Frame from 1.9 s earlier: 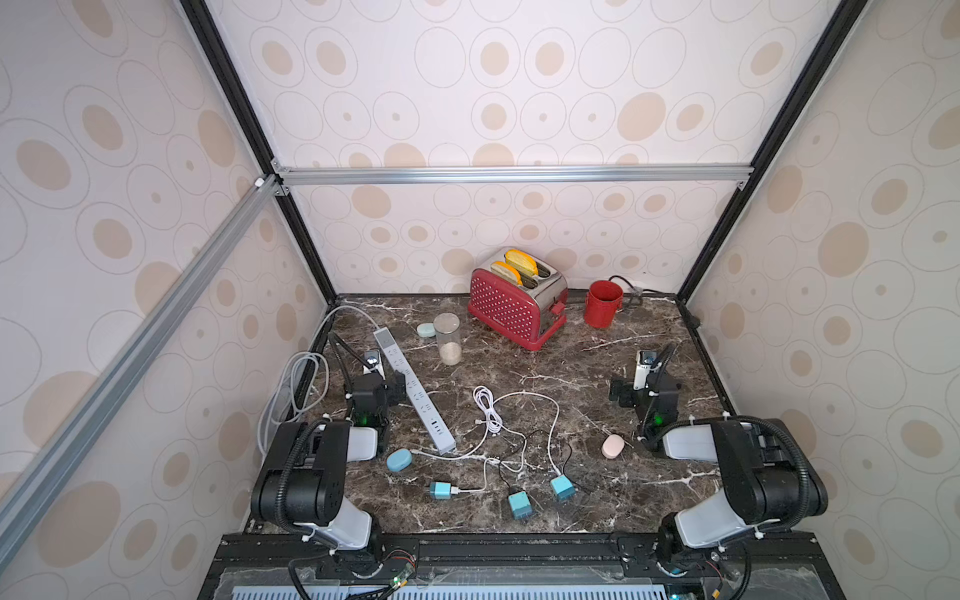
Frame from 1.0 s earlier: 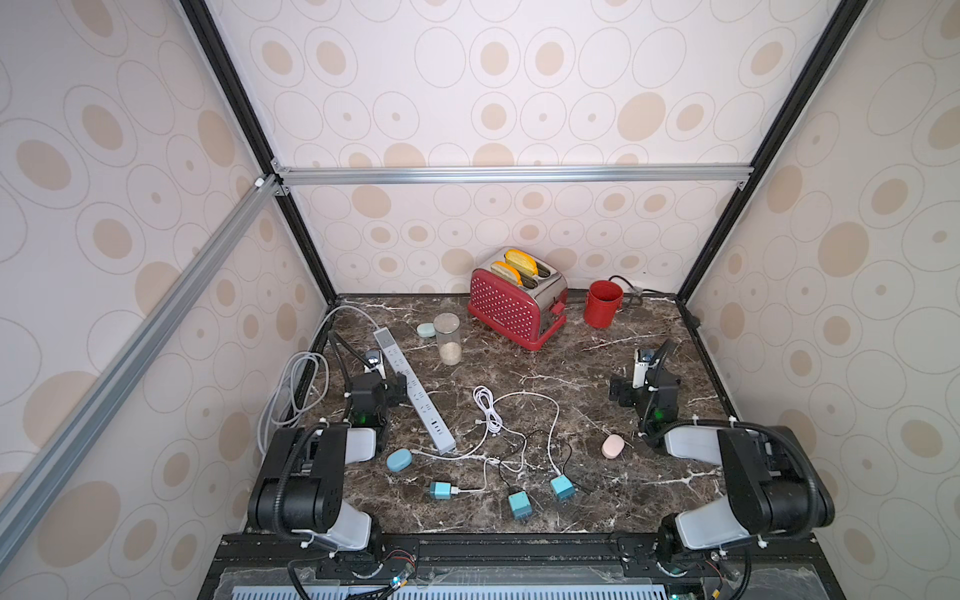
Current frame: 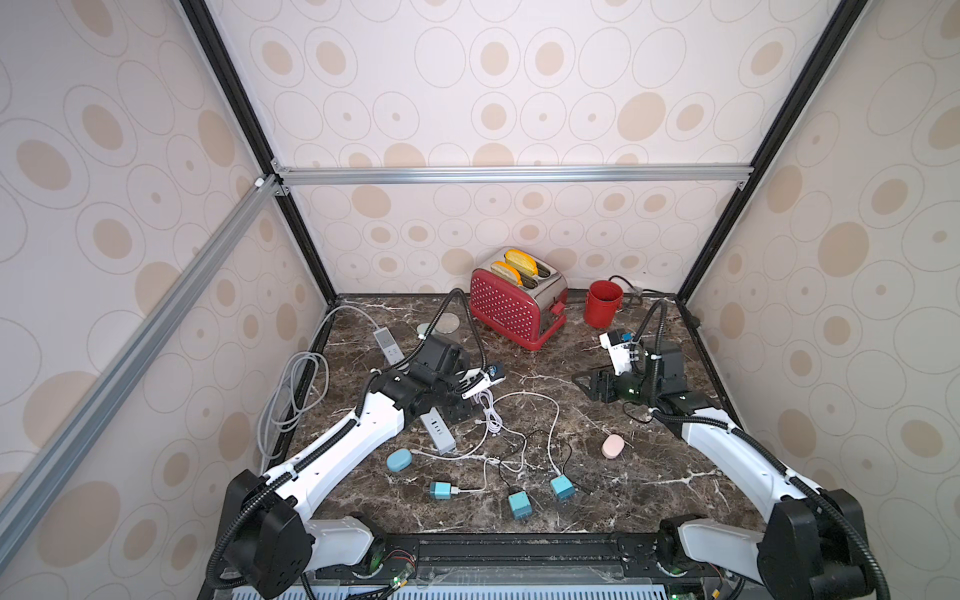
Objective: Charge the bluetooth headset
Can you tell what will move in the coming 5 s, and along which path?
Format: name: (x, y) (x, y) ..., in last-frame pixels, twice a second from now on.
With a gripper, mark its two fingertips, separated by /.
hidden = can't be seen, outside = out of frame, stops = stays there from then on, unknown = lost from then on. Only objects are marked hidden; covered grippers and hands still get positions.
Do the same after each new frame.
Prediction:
teal charger plug: (441, 490) (441, 490) (441, 490) hidden hidden hidden hidden (514, 381) (532, 378) stops
short white charging cable: (483, 474) (483, 474) (483, 474) (483, 474) (483, 474) (483, 474) (505, 431) (536, 374) (545, 369) stops
robot's left gripper: (470, 377)/(480, 407) (453, 423)/(456, 449) (455, 455)/(453, 477) (452, 477)/(448, 500) (453, 478)/(449, 502) (444, 488)/(440, 510) (459, 435)/(461, 447) (512, 378)/(519, 388) (526, 376)/(533, 385) (534, 378)/(540, 386) (536, 374)/(542, 382)
robot's right gripper: (573, 377)/(589, 371) (572, 386)/(587, 380) (575, 385)/(591, 380) (576, 386)/(594, 381) (576, 385)/(594, 380) (578, 383)/(596, 377) (578, 390)/(594, 383) (559, 399)/(565, 386) (560, 397)/(569, 375) (556, 396)/(559, 377) (543, 377)/(546, 365)

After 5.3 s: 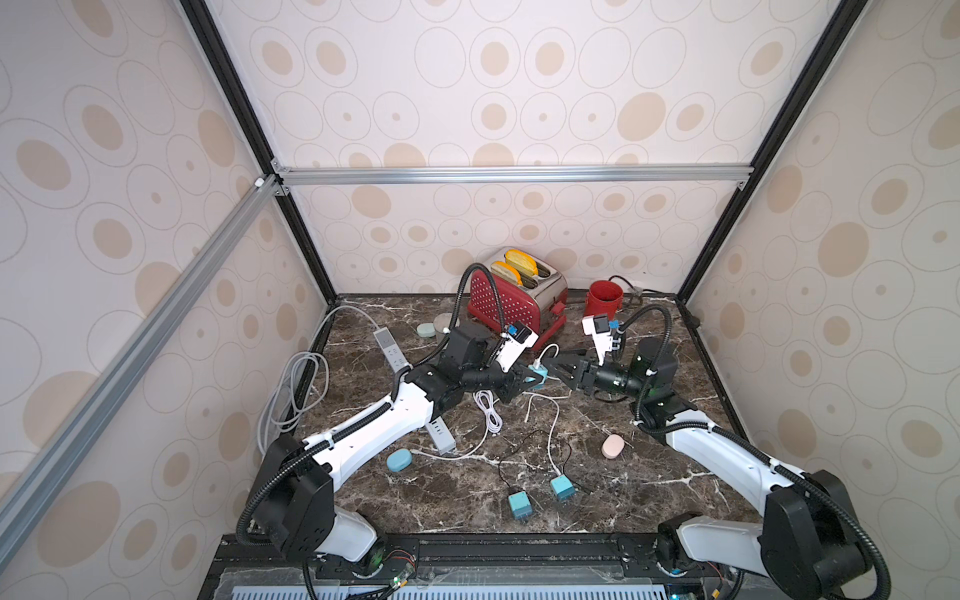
teal charger plug: (537, 372) (536, 367) (540, 364) (542, 364) (549, 363) (558, 362) (554, 367) (543, 375) (540, 374) (527, 375) (513, 372)
white power strip: (414, 390) (414, 390) (414, 390) (414, 390) (414, 390) (414, 390) (414, 390) (415, 390) (420, 388) (433, 385) (437, 385)
short white charging cable: (547, 366) (549, 366) (552, 364) (554, 364) (555, 365) (557, 367) (551, 370) (546, 374) (540, 374) (530, 374) (517, 372)
robot's left gripper: (534, 370)/(540, 377) (530, 361)/(538, 368) (536, 364)/(544, 372) (540, 365)/(547, 373) (529, 356)/(552, 376) (420, 364)/(452, 361) (397, 402)/(429, 392) (410, 402)/(438, 394) (418, 406)/(436, 398) (439, 404)/(459, 394) (428, 357)/(456, 355)
robot's right gripper: (544, 365)/(548, 358) (560, 359)/(568, 352) (546, 355)/(553, 354) (539, 358)/(543, 357) (541, 355)/(543, 355) (562, 348)/(563, 348) (559, 355)/(560, 354) (546, 362)/(547, 361) (545, 360)/(546, 359) (528, 362)/(530, 361) (512, 361)/(513, 360)

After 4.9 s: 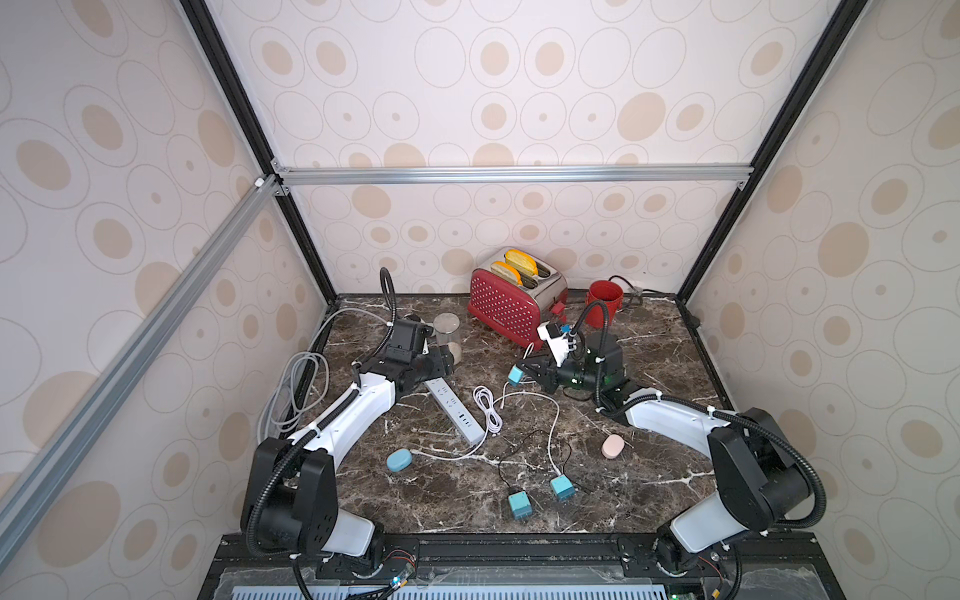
teal charger plug: (514, 374) (506, 363) (505, 363) (506, 364) (504, 361) (500, 353) (509, 361) (511, 366) (512, 368) stops
short white charging cable: (518, 374) (514, 365) (514, 364) (514, 364) (515, 362) (517, 354) (522, 359) (520, 363) stops
robot's left gripper: (425, 365)/(453, 358) (456, 352)/(481, 366) (482, 354)/(503, 373) (493, 355)/(511, 374) (506, 357)/(513, 364) (502, 350)/(507, 357) (511, 361)/(513, 368) (514, 366)/(515, 374) (516, 367)/(517, 375) stops
robot's right gripper: (516, 364)/(517, 362) (506, 348)/(507, 347) (506, 352)/(507, 352) (506, 352)/(507, 351) (504, 350)/(513, 349) (532, 367)/(538, 354) (530, 386)/(531, 366) (526, 378)/(527, 361) (516, 375)/(517, 360) (516, 374)/(516, 360) (510, 365)/(511, 353)

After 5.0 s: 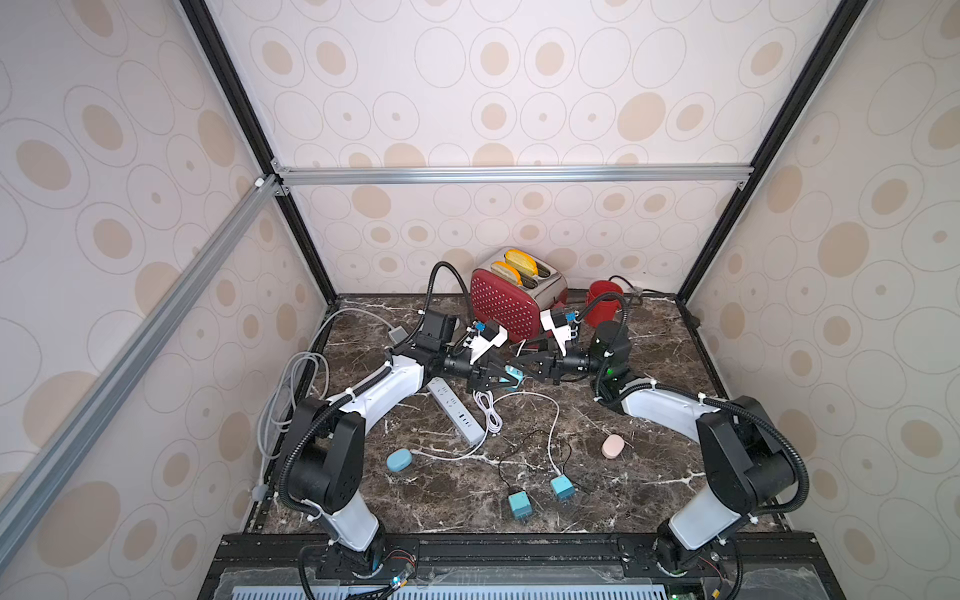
teal charger plug: (513, 375) (511, 374) (504, 378) (488, 392) (477, 403) (462, 400) (458, 394) stops
short white charging cable: (518, 366) (518, 370) (512, 379) (497, 401) (487, 415) hidden hidden hidden hidden hidden hidden
robot's left gripper: (517, 374)/(517, 382) (517, 372)/(518, 381) (483, 352)/(493, 374) (423, 369)/(445, 373) (408, 376)/(432, 376) stops
robot's right gripper: (510, 365)/(511, 353) (509, 363)/(509, 360) (500, 359)/(501, 359) (482, 370)/(483, 370) (472, 388)/(473, 388) (456, 382)/(457, 382) (451, 377)/(452, 376) stops

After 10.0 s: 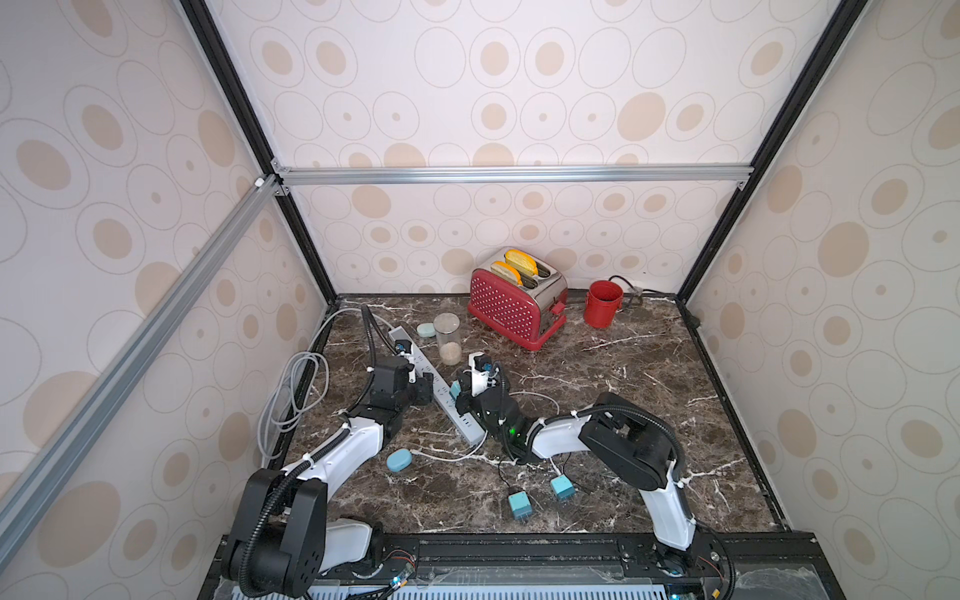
robot's right gripper: (457, 371)/(457, 371) (453, 370)/(454, 369) (455, 373)/(455, 373) (453, 377)/(454, 377) (447, 380)/(447, 380) stops

